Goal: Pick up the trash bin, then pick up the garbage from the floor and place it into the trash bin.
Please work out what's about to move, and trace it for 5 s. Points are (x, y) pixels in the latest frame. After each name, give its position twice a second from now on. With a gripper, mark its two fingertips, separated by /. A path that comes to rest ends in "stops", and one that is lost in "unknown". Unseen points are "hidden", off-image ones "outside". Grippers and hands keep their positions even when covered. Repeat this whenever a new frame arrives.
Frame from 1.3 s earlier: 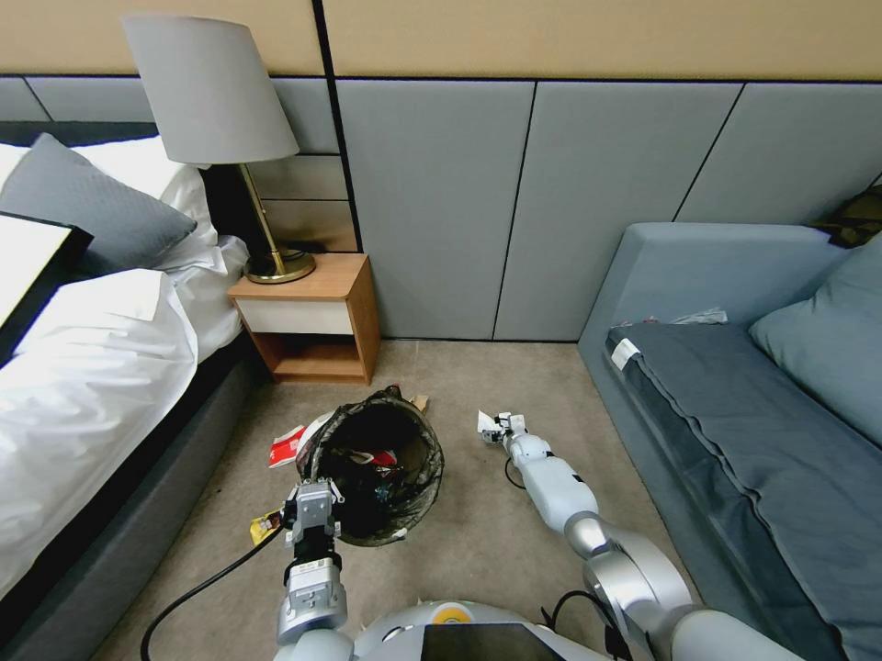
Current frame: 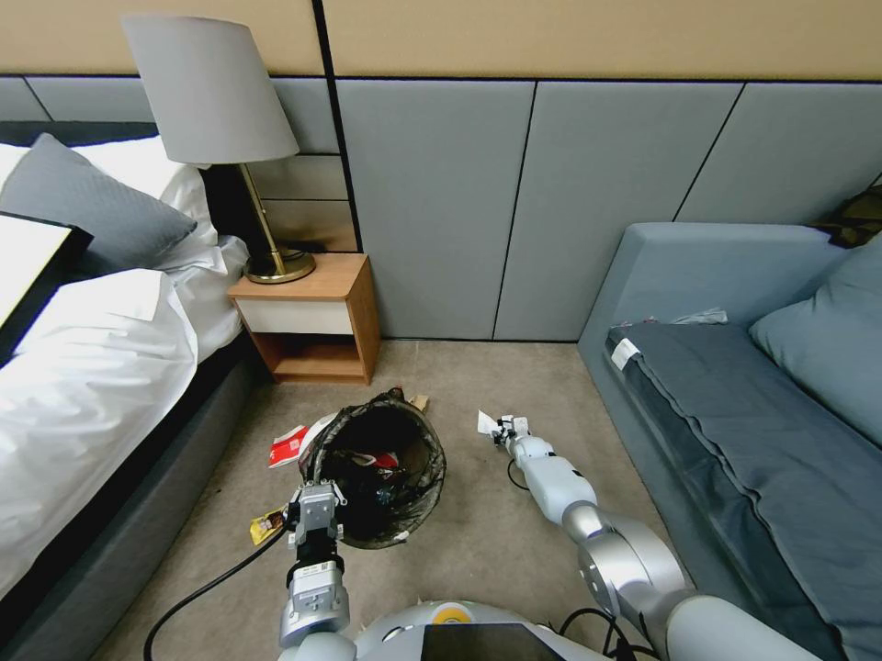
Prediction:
robot's right gripper: (500, 431)/(490, 432) (504, 428)/(480, 431) (514, 429)/(486, 431) (512, 426)/(485, 426) (513, 431)/(486, 428) (519, 431)/(492, 426) (514, 433)/(488, 427) (517, 431)/(493, 424) (512, 434)/(497, 429) (517, 438)/(499, 430) (510, 444)/(501, 440)

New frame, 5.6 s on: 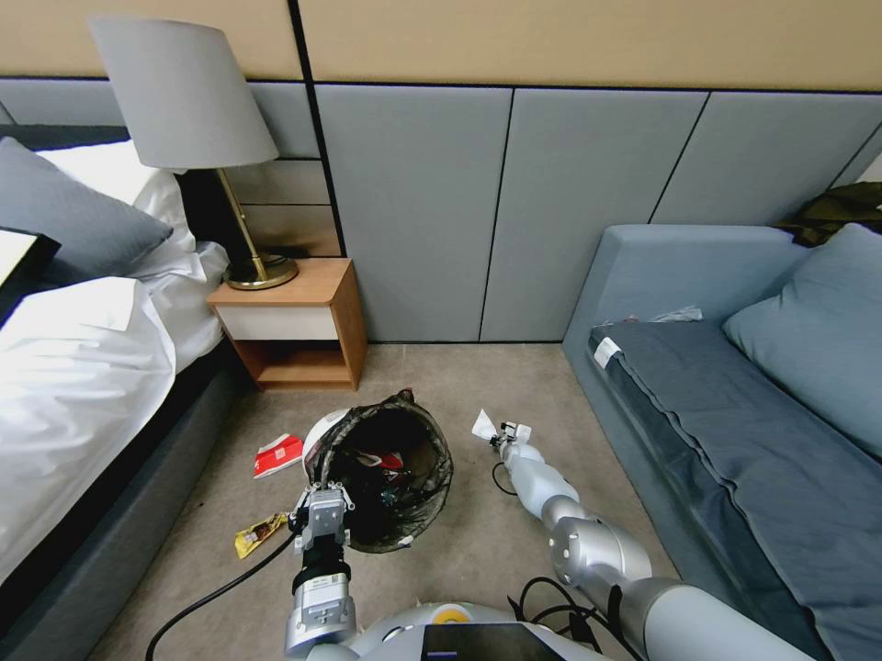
trash bin with black liner: (378, 472) (379, 473) (380, 475) (386, 479) (392, 483) (394, 480) (395, 478) stops
white tissue: (484, 427) (481, 425) (476, 414) (479, 371) (474, 349) (437, 414) (401, 479) (400, 487) (405, 490) (412, 489) (430, 475)
robot's left gripper: (325, 457)/(326, 457) (328, 457)/(328, 457) (327, 459)/(328, 459) (332, 463)/(333, 463) (342, 468)/(343, 468) (344, 467)/(345, 467) (345, 463)/(345, 463) (345, 463)/(345, 463) (348, 463)/(348, 463) stops
robot's right gripper: (489, 449)/(489, 449) (492, 445)/(492, 445) (485, 414)/(485, 414) (497, 374)/(497, 374) (496, 342)/(495, 342) (455, 391)/(455, 392) (428, 471)/(428, 471) (424, 482)/(422, 484) (433, 470)/(410, 493) (456, 444)/(415, 478) (507, 401)/(455, 422)

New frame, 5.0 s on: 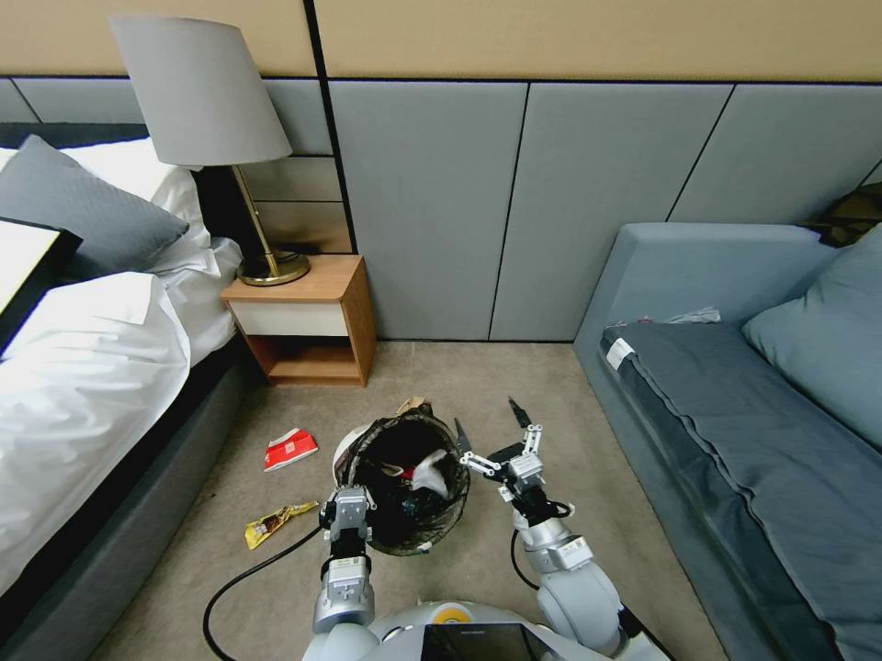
white tissue: (430, 475) (430, 507) (429, 506) (428, 509) (426, 511) (423, 511) (423, 512) (425, 512) (426, 512) (431, 516) (433, 516)
robot's right gripper: (507, 401)/(455, 422) (501, 410)/(451, 430) (506, 415)/(456, 434) (537, 404)/(481, 419) (564, 400)/(507, 410) (566, 412)/(511, 418) (563, 410)/(509, 417) (563, 408)/(509, 414) (557, 406)/(503, 414) (555, 402)/(501, 410) (554, 400)/(500, 408)

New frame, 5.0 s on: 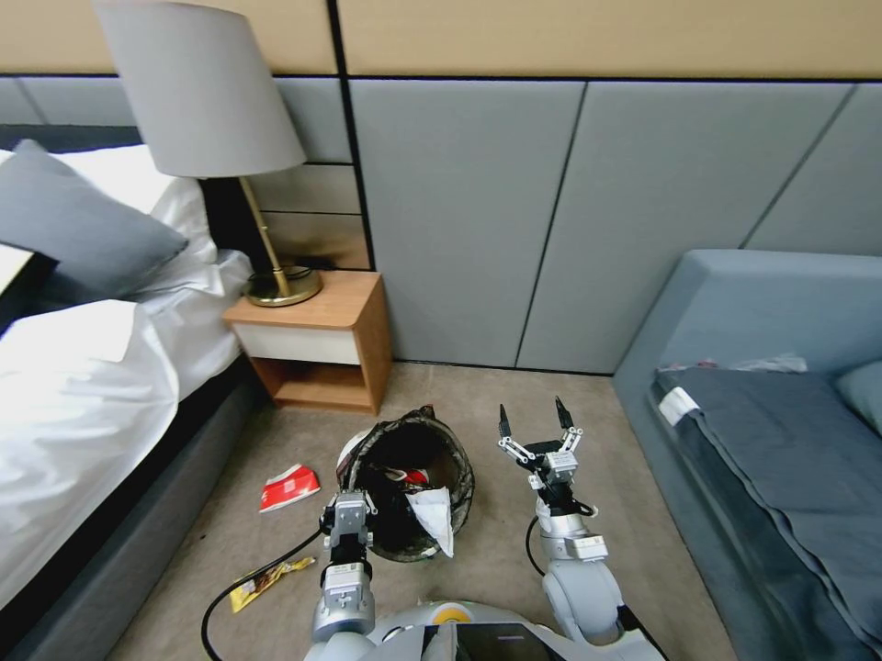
trash bin with black liner: (405, 483) (404, 482) (402, 481) (402, 479) (402, 481) (411, 503) (419, 526) stops
white tissue: (433, 516) (431, 515) (430, 514) (429, 511) (429, 514) (436, 536) (444, 559) stops
brown paper bag: hidden (466, 456) (513, 471) (547, 483) (547, 483) (548, 482) (550, 481) (554, 479) (558, 478) (559, 474) (552, 462)
robot's left gripper: (354, 468)/(355, 468) (353, 466)/(353, 466) (350, 465)/(351, 465) (351, 462)/(351, 462) (352, 463)/(352, 463) (354, 474)/(355, 474) (360, 508)/(360, 508) stops
robot's right gripper: (554, 400)/(500, 408) (553, 398)/(499, 407) (555, 395)/(501, 405) (554, 397)/(500, 407) (557, 404)/(506, 410) (557, 437)/(514, 436) (549, 479)/(513, 473) (553, 504)/(519, 495) (569, 506)/(535, 495) (573, 503)/(540, 491) (565, 491)/(533, 480)

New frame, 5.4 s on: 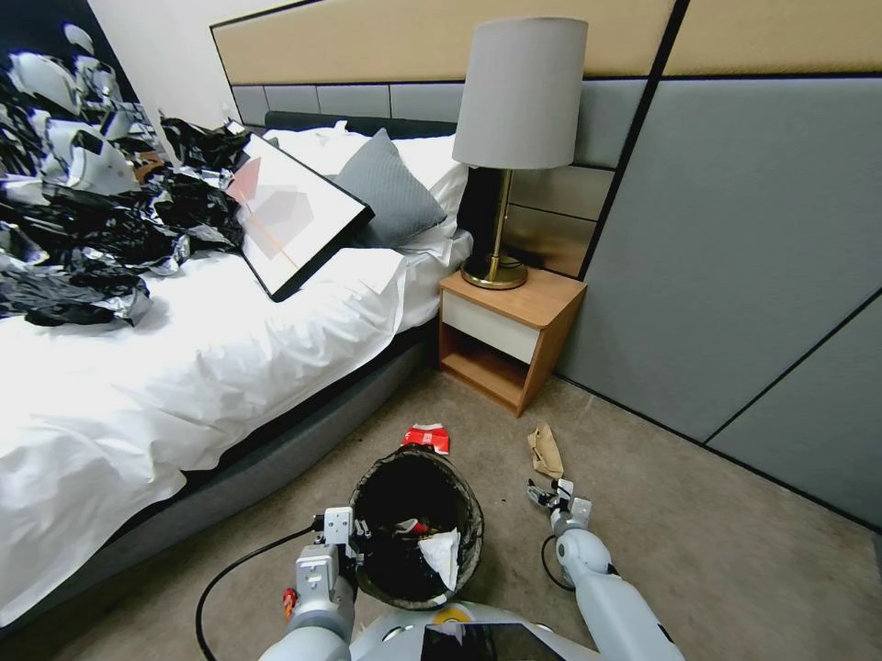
brown paper bag: (546, 452) (545, 449) (544, 448) (547, 444) (554, 442) (557, 437) (551, 406) (515, 376) (480, 422) (445, 469) (435, 490)
robot's right gripper: (561, 490)/(529, 480) (563, 472)/(531, 465) (560, 469)/(529, 463) (558, 471)/(537, 467) (553, 459)/(548, 458) (552, 454)/(551, 454) (550, 418)/(548, 418) (482, 401)/(480, 403) (438, 484)/(437, 486) (442, 502)/(440, 505) (445, 509)/(442, 514)

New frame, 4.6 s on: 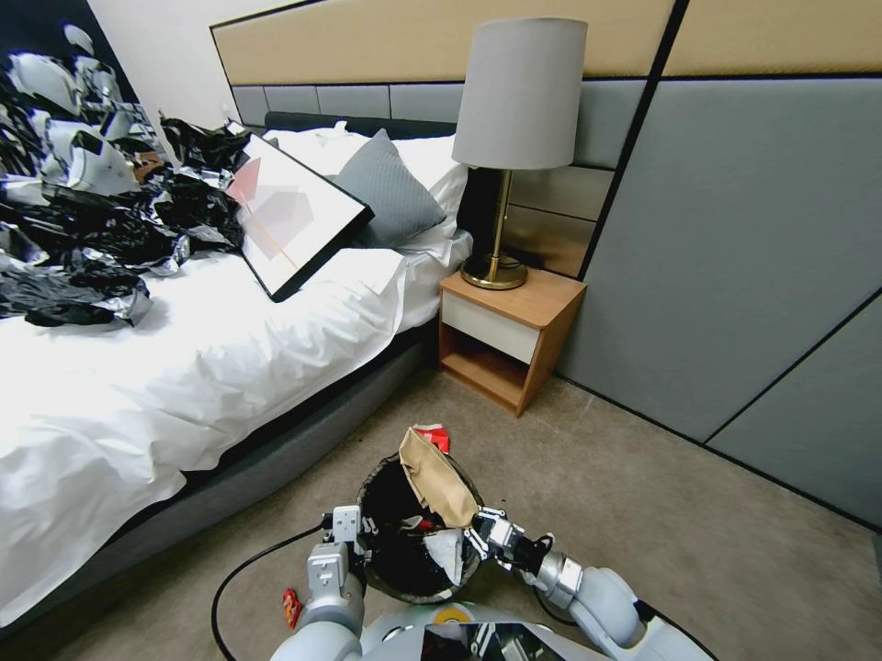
trash bin with black liner: (420, 523) (419, 523) (420, 524) (420, 524) (420, 519) (415, 516) (412, 514) stops
white tissue: (445, 554) (443, 555) (440, 559) (441, 558) (442, 549) (437, 546) (434, 544) stops
brown paper bag: (438, 478) (435, 493) (433, 507) (433, 511) (431, 506) (427, 503) (425, 500) stops
robot's right gripper: (443, 504)/(442, 506) (446, 507)/(441, 517) (454, 499)/(436, 537) (459, 495)/(435, 545) (462, 494)/(438, 547) (476, 461)/(444, 511) (583, 394)/(528, 406) (594, 408)/(541, 415) (593, 406)/(540, 413) (591, 404)/(538, 412) (587, 400)/(535, 409)

